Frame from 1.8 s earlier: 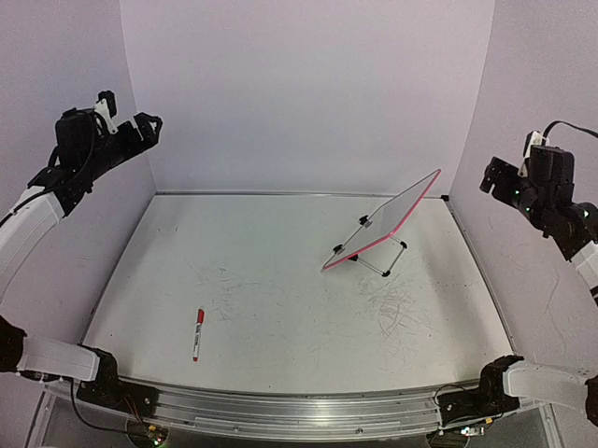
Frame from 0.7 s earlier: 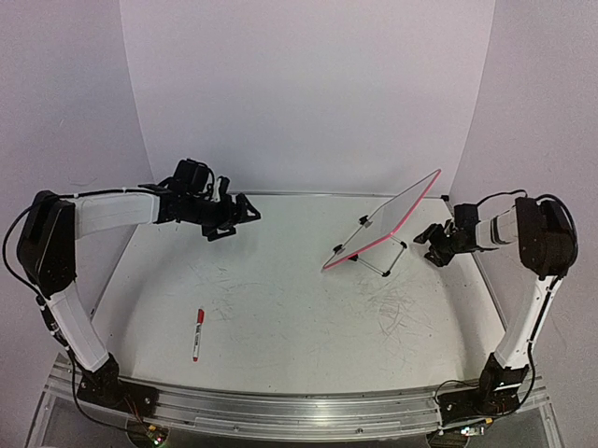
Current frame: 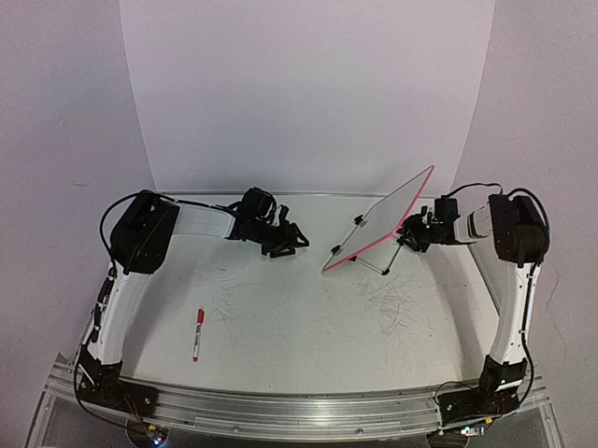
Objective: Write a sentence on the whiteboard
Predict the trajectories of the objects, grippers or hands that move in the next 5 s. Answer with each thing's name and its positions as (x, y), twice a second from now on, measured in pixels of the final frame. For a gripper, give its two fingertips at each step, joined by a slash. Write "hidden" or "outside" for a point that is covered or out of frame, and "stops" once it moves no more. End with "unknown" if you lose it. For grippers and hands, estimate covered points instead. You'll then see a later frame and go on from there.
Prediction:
red-framed whiteboard: (377, 221) (373, 222) (371, 223) (371, 224) (367, 226) (359, 229) stops
left gripper: (306, 245)/(308, 243) (315, 236)/(316, 233) (326, 232)/(327, 227) (331, 247)/(333, 241) (330, 265)/(332, 258) (316, 277)/(318, 271) (290, 260)/(291, 256) (294, 255)/(297, 251) (300, 256)/(304, 250) (305, 250)/(309, 243) (305, 247)/(308, 241)
right gripper: (398, 242)/(395, 232) (394, 242)/(392, 234) (397, 246)/(394, 236) (392, 250)/(390, 241) (387, 249)/(386, 241) (383, 247)/(381, 239) (397, 253)/(394, 244) (415, 263)/(406, 257) (426, 262)/(415, 255) (431, 260)/(420, 251) (446, 252)/(436, 240)

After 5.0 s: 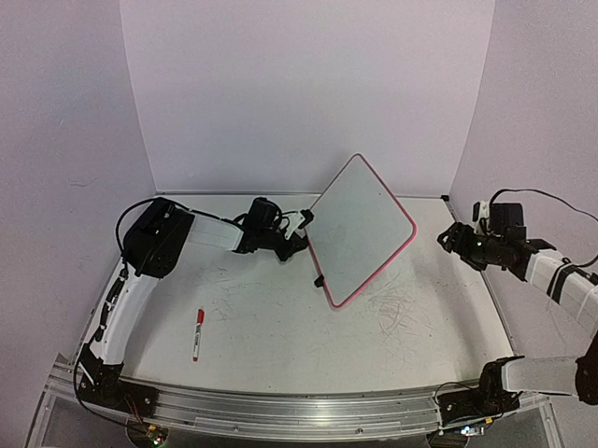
red-framed whiteboard: (357, 231) (341, 222) (320, 216) (318, 216) (320, 216) (320, 216) (318, 223) (330, 232) (337, 240) (339, 247) (341, 251)
left gripper: (305, 246)/(307, 241) (285, 257)/(289, 251) (283, 270)/(278, 266) (281, 272)/(277, 267) (280, 273)/(277, 267) (266, 261)/(262, 255) (246, 225)/(241, 222) (242, 216)/(237, 212) (238, 200)/(233, 196) (229, 203)/(224, 199) (221, 218)/(217, 214)
right gripper: (448, 251)/(437, 239) (447, 199)/(435, 180) (351, 252)/(341, 239) (333, 268)/(327, 257) (326, 280)/(324, 270) (324, 287)/(324, 277) (340, 288)/(341, 278) (360, 293)/(360, 284) (369, 300)/(370, 291) (372, 310)/(373, 301) (375, 317)/(376, 308)

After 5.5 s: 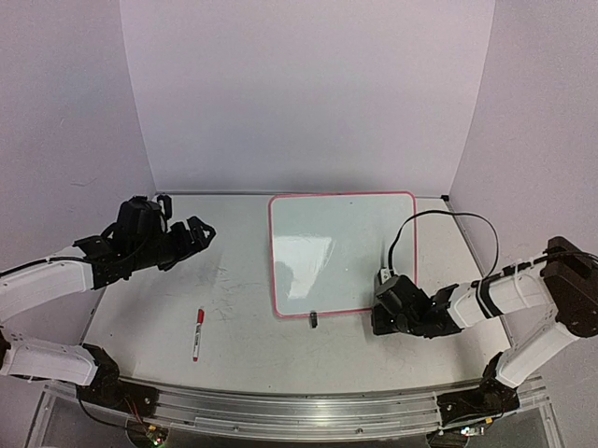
white marker pen: (197, 337) (197, 337) (197, 337) (201, 310) (205, 282) (209, 255) (234, 206) (282, 197) (324, 191) (333, 205) (335, 232)
red marker cap: (200, 316) (200, 316) (200, 316) (203, 287) (206, 258) (210, 229) (230, 177) (274, 167) (314, 160) (317, 177) (313, 211)
left gripper: (215, 232)/(211, 229) (208, 274)/(204, 269) (201, 319)/(197, 314) (205, 290)/(201, 285) (208, 261)/(204, 256) (212, 232)/(208, 227) (233, 181)/(229, 176) (277, 172)/(273, 167) (310, 166)/(307, 160) (270, 181)/(270, 171) (260, 203)/(259, 192)
right gripper: (375, 320)/(377, 311) (378, 316)/(375, 301) (394, 293)/(381, 268) (391, 285)/(377, 259) (388, 277)/(373, 249) (386, 269)/(369, 240) (362, 252)/(349, 226) (339, 226)/(333, 211) (320, 205)/(320, 200) (331, 217)/(332, 212) (335, 244)/(337, 238)

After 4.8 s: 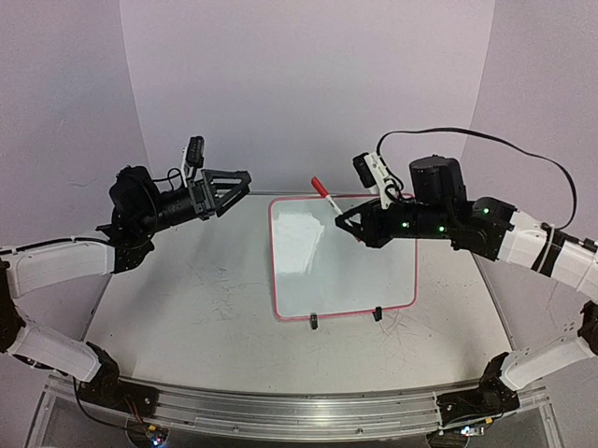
white marker pen: (338, 212) (329, 248) (324, 264) (326, 264) (328, 264) (327, 252) (324, 210) (320, 175) (318, 180) (318, 175) (321, 176)
red marker cap: (320, 187) (307, 232) (301, 253) (303, 252) (305, 251) (302, 240) (295, 205) (289, 176) stops
left gripper: (249, 189)/(249, 177) (283, 225)/(283, 216) (306, 249)/(308, 241) (308, 251)/(310, 244) (309, 253)/(311, 247) (306, 241)/(308, 236) (300, 206)/(301, 200) (294, 176)/(293, 170) stops
right gripper: (336, 223)/(338, 218) (332, 260)/(334, 254) (329, 277)/(331, 271) (331, 277)/(333, 272) (333, 278)/(335, 272) (331, 278)/(330, 272) (330, 249)/(329, 243) (323, 217)/(323, 211) (306, 205)/(307, 199) (311, 193)/(312, 185) (311, 186)/(311, 179)

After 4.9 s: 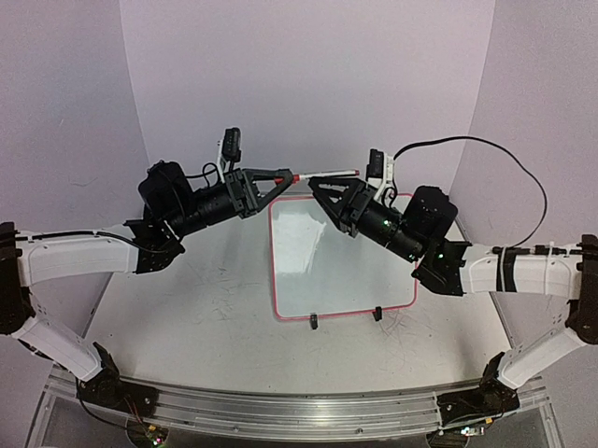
white marker pen: (320, 175) (323, 180) (323, 182) (322, 183) (326, 197) (325, 200) (324, 197) (328, 198) (384, 193) (445, 181) (450, 182)
red marker cap: (287, 179) (290, 183) (289, 185) (289, 187) (292, 197) (292, 200) (291, 198) (282, 196) (233, 199) (199, 241) (207, 293)
left gripper: (292, 179)/(291, 173) (294, 183)/(292, 176) (294, 185)/(292, 178) (293, 187)/(292, 180) (298, 199)/(296, 191) (297, 201)/(296, 193) (297, 198)/(295, 191) (288, 196)/(286, 189) (239, 199)/(237, 193) (204, 242)/(203, 236) (211, 295)/(210, 289)
right gripper: (311, 188)/(310, 180) (312, 180)/(312, 170) (314, 183)/(315, 169) (316, 187)/(318, 169) (326, 186)/(328, 173) (317, 210)/(317, 200) (315, 203)/(316, 195) (321, 202)/(322, 195) (378, 196)/(379, 190) (437, 183)/(439, 178) (443, 185)/(445, 179)

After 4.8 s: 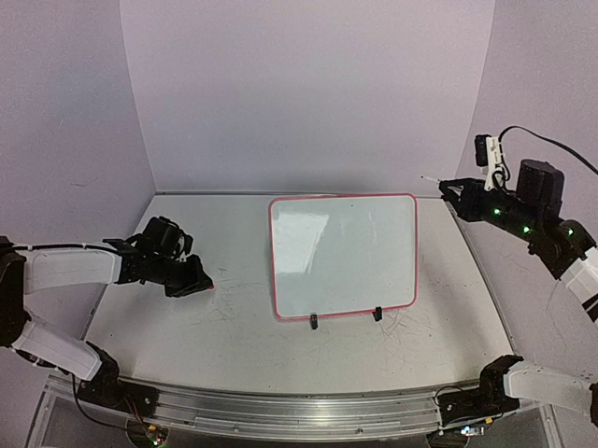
white marker pen: (447, 185) (454, 179) (457, 179) (458, 180) (459, 187) (425, 203) (385, 222) (345, 247) (323, 255) (308, 249) (305, 248)
red marker cap: (206, 286) (207, 302) (210, 307) (213, 310) stops
left gripper: (211, 287)/(210, 281) (211, 304)/(209, 298) (211, 300)/(209, 294) (212, 291)/(209, 285) (216, 273)/(213, 268) (238, 258)/(237, 253) (259, 253)/(258, 247) (273, 253)/(271, 247) (276, 247)/(275, 241) stops
right gripper: (439, 187)/(441, 182) (447, 182)/(449, 177) (449, 182)/(452, 176) (451, 182)/(453, 177) (451, 189)/(453, 184) (417, 207)/(418, 201) (376, 225)/(377, 219) (335, 249)/(336, 244) (311, 258)/(313, 252) (294, 252)/(296, 245) (290, 251)/(292, 245)

